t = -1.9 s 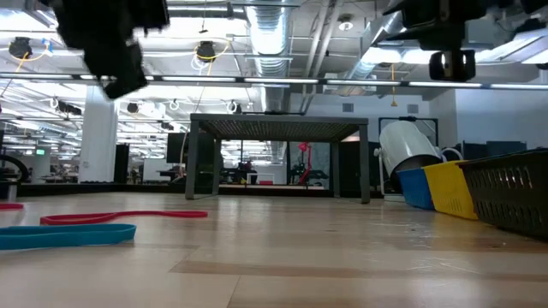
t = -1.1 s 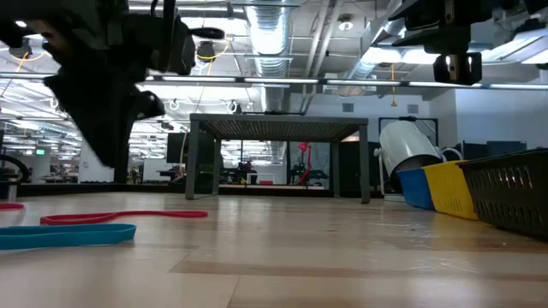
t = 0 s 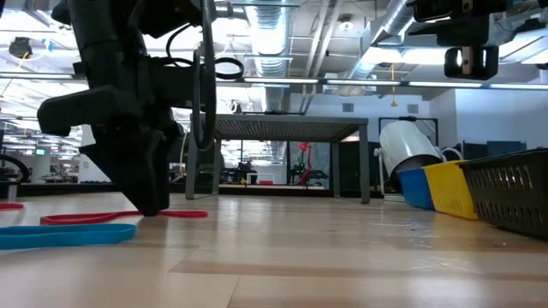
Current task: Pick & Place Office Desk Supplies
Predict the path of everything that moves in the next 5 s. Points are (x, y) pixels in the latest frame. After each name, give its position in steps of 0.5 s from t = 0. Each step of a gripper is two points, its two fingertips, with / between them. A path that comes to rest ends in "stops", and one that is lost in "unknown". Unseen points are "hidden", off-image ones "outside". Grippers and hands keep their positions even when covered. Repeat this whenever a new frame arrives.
red rubber band: (120, 216) (119, 216) (113, 212) (200, 123) hidden hidden hidden hidden hidden hidden (457, 10)
robot's left gripper: (162, 210)/(153, 216) (143, 233)/(140, 234) (142, 206)/(142, 206) (203, 89)/(203, 89) outside outside outside outside outside outside outside
robot's right gripper: (408, 8)/(411, 33) (407, 4)/(409, 30) outside/(405, 21) outside outside outside outside outside outside outside outside

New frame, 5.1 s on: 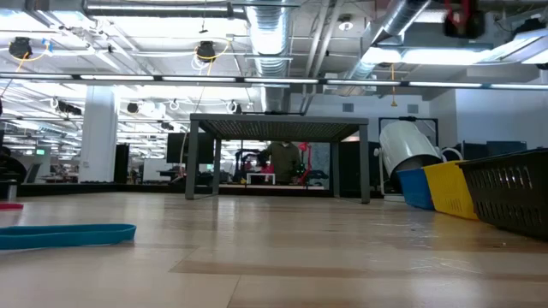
red rubber band: (457, 10) (535, 62) (507, 133) (507, 149) (505, 151) hidden hidden hidden hidden hidden hidden
robot's left gripper: outside (147, 13)/outside (141, 18)/outside (142, 15)/outside (142, 13)/outside (138, 7)/outside outside outside outside (99, 124)/(86, 111) (115, 199)/(87, 186)
robot's right gripper: (405, 1)/(405, 1) (492, 73)/(492, 73) (523, 142)/(523, 142) (511, 167)/(511, 167) (507, 165)/(508, 165) (501, 162)/(518, 171) (476, 131)/(488, 147) (452, 106)/(459, 121) (463, 103)/(468, 117) (490, 97)/(491, 113) (504, 93)/(501, 108)

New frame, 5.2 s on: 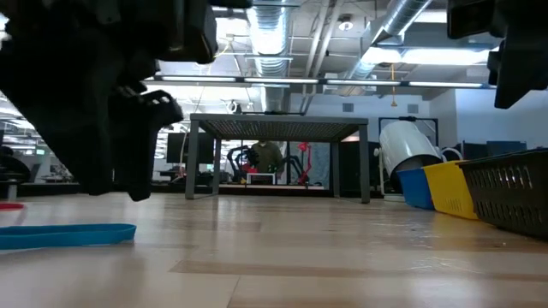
blue rubber band: (62, 236) (62, 236) (63, 234) (57, 234) (60, 226) (128, 160) (272, 26) hidden hidden hidden hidden
robot's left gripper: (143, 195)/(110, 188) (160, 193)/(119, 197) (145, 222)/(105, 230) (138, 220)/(126, 220) (123, 219)/(123, 219) (194, 153)/(194, 153) (283, 27)/(283, 27) outside outside outside outside
robot's right gripper: (503, 91)/(500, 107) (509, 90)/(505, 106) (510, 90)/(505, 106) (511, 90)/(506, 106) (511, 90)/(505, 106) (494, 86)/(491, 102) (392, 3)/(394, 27) outside outside outside outside

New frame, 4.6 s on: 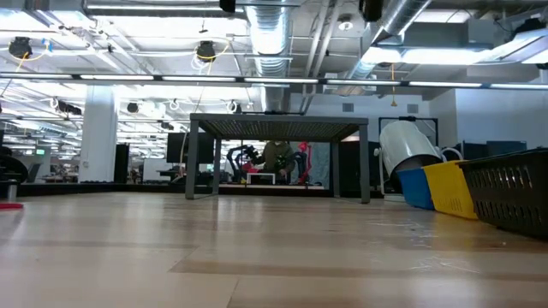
blue rubber band: hidden hidden hidden hidden hidden (470, 37) (504, 103) (515, 141) hidden hidden hidden
robot's left gripper: outside outside outside outside outside outside (115, 12)/outside (109, 22)/(108, 5) (106, 25)/(106, 8) (93, 29)/(92, 13) (26, 83)/(27, 76)
robot's right gripper: outside outside outside outside outside (457, 51)/(457, 51) (487, 124)/(487, 124) (508, 165)/(508, 165) (507, 177)/(510, 179) (498, 175)/(511, 184) (492, 174)/(505, 183)

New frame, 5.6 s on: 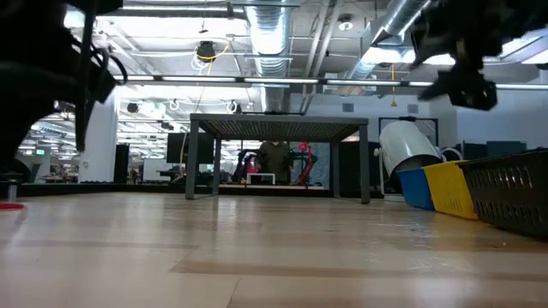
red rubber band: (7, 206) (7, 206) (7, 206) (7, 206) (7, 206) (6, 205) (4, 201) (10, 190) (107, 131) (170, 48) hidden
robot's left gripper: outside (10, 193)/(28, 202) outside/(19, 199) outside/(9, 212) outside/(0, 213) outside outside (11, 183)/(11, 183) (110, 111)/(110, 111) outside outside
robot's right gripper: (410, 73)/(419, 101) (399, 5)/(400, 36) outside/(411, 19) outside/(409, 12) outside/(409, 11) outside/(409, 11) outside/(409, 11) outside/(409, 11) outside/(396, 3) outside outside

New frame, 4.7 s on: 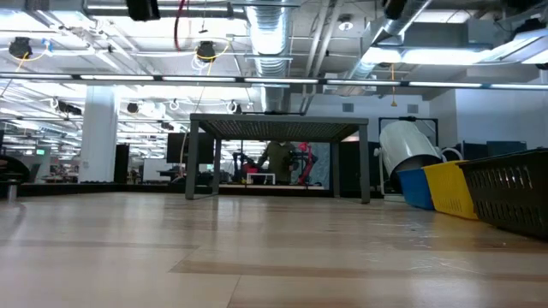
red rubber band: (180, 12) hidden hidden hidden (232, 4) hidden hidden hidden hidden hidden (497, 110)
robot's right gripper: outside outside outside outside outside outside outside outside outside (489, 31)/(489, 31) (497, 99)/(497, 99)

